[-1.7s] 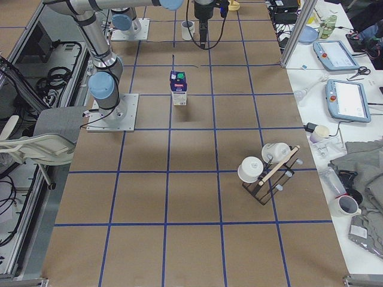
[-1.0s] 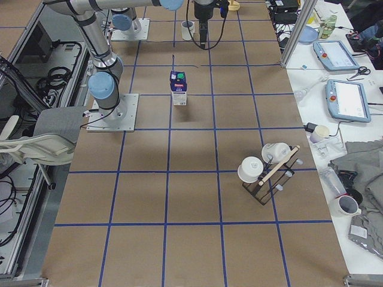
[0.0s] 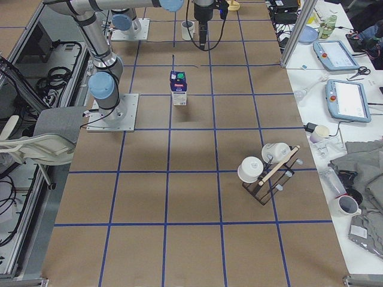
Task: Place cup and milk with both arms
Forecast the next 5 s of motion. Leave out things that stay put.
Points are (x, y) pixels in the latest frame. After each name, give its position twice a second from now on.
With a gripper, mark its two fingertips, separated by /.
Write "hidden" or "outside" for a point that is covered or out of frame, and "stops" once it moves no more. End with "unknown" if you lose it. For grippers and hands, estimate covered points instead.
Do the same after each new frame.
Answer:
white cup: (188, 30) (188, 30) (188, 30) (188, 30) (188, 30) (188, 30) (192, 30) (197, 33) (198, 47) (199, 55) (199, 58)
left gripper: outside outside outside (191, 16)/(191, 12) (190, 21)/(190, 18) (188, 26)/(188, 23) (192, 25)/(192, 23) (197, 29)/(197, 26) (198, 42)/(198, 40) (199, 51)/(199, 48) (199, 53)/(199, 51)
right gripper: (202, 50)/(202, 43) (202, 50)/(202, 43) (202, 50)/(202, 43) (202, 50)/(202, 43) (202, 50)/(202, 43) (202, 50)/(202, 44) (202, 51)/(202, 45) (202, 52)/(202, 45) (200, 55)/(200, 49) (197, 61)/(197, 54) (191, 69)/(192, 62)

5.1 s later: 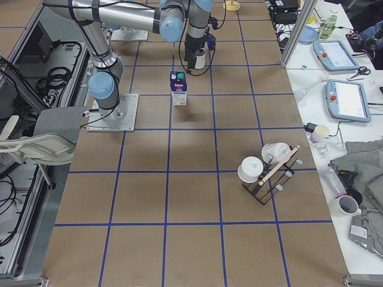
blue and white milk carton: (178, 88) (178, 88) (179, 88) (188, 86) (197, 84) (203, 77) (204, 68) (201, 65) (199, 64) stops
left gripper: (199, 54)/(199, 51) (199, 53)/(199, 50) (199, 52)/(199, 48) (199, 44)/(199, 39) (200, 36)/(200, 31) (201, 26)/(201, 22) (202, 16)/(202, 12) outside outside outside outside
right gripper: (190, 71)/(191, 64) (185, 77)/(186, 70) (181, 83)/(181, 76) (189, 78)/(189, 73) (197, 74)/(197, 69) (202, 67)/(202, 63) (204, 58)/(204, 55) (201, 54)/(201, 50) (201, 53)/(201, 48) (201, 52)/(201, 46) (202, 49)/(202, 42)

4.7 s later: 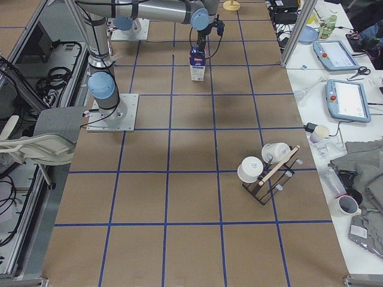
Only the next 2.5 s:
right gripper: (200, 51)/(200, 45) (202, 47)/(202, 41) (204, 43)/(204, 37) (206, 40)/(206, 34) stops

